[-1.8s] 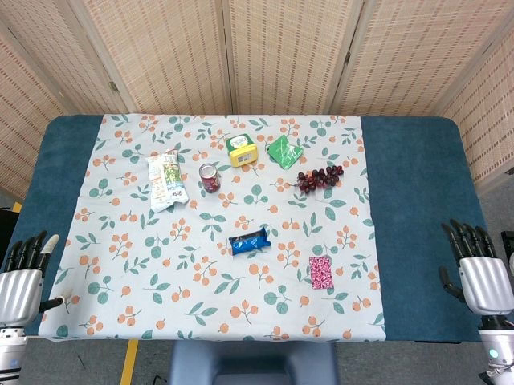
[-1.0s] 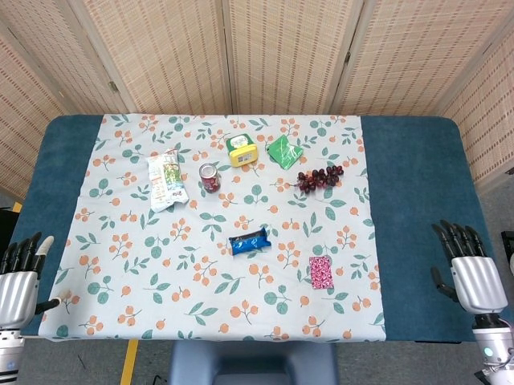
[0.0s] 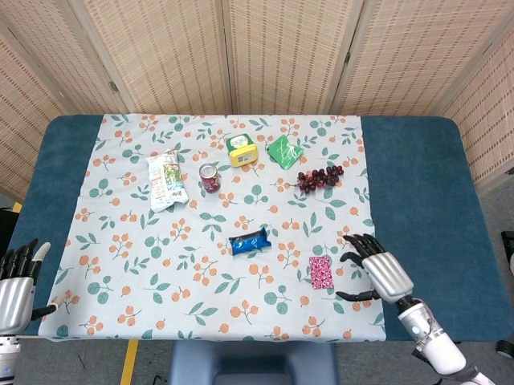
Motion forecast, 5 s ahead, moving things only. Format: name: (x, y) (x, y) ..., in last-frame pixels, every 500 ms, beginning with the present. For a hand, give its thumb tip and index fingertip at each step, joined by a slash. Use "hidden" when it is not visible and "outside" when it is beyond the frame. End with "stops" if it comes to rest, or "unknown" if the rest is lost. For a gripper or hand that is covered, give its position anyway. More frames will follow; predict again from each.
pink patterned playing card: (321, 272) (321, 272) (321, 272) (328, 271) (347, 269) (360, 268) (360, 268) (360, 268) (360, 268) (360, 268) (366, 269)
pink patterned playing card: hidden hidden hidden hidden (335, 270) (338, 270) (338, 270) (344, 269) stops
left robot hand: (63, 298)/(49, 244) (63, 299)/(50, 247) (62, 300)/(50, 250) (61, 301)/(49, 252) (62, 301)/(50, 253) (61, 301)/(50, 253) (59, 303)/(47, 255) (59, 303)/(47, 255) stops
right robot hand: (337, 294)/(341, 260) (323, 298)/(327, 266) (313, 300)/(317, 270) (316, 298)/(319, 269) (335, 294)/(341, 266) (338, 294)/(345, 266) (322, 295)/(328, 268) (329, 293)/(335, 266) (346, 294)/(355, 267) (351, 294)/(360, 268) (363, 294)/(373, 268)

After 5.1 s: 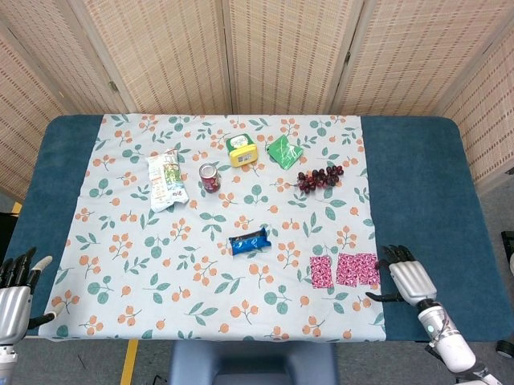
pink patterned playing card: (321, 272) (321, 272) (321, 272) (321, 272) (321, 272) (321, 272) (322, 273) (323, 272) (344, 267) (364, 268) (368, 269)
right robot hand: (365, 294)/(376, 268) (355, 290)/(364, 265) (347, 287)/(356, 263) (340, 288)/(346, 259) (326, 291)/(326, 256) (320, 291)/(317, 254) (322, 291)/(318, 256) (325, 289)/(317, 255) (345, 284)/(339, 249) (366, 286)/(362, 251) (370, 286)/(366, 252)

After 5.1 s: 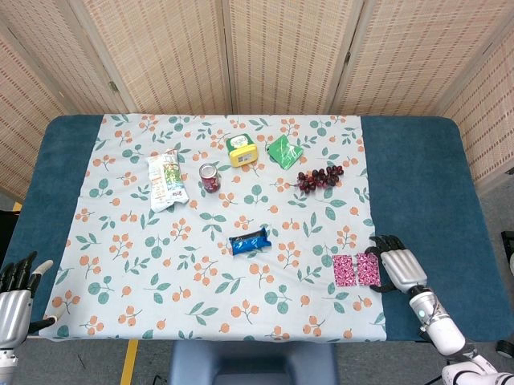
pink patterned playing card: (344, 270) (344, 270) (344, 270) (344, 270) (344, 270) (344, 272) (357, 265) (368, 268) stops
right robot hand: (369, 286)/(365, 252) (371, 286)/(366, 250) (353, 289)/(347, 252) (345, 289)/(339, 253) (344, 288)/(338, 253) (345, 290)/(338, 255) (355, 282)/(352, 249) (368, 284)/(366, 251) (368, 285)/(365, 252) (367, 285)/(365, 250) (368, 280)/(366, 242)

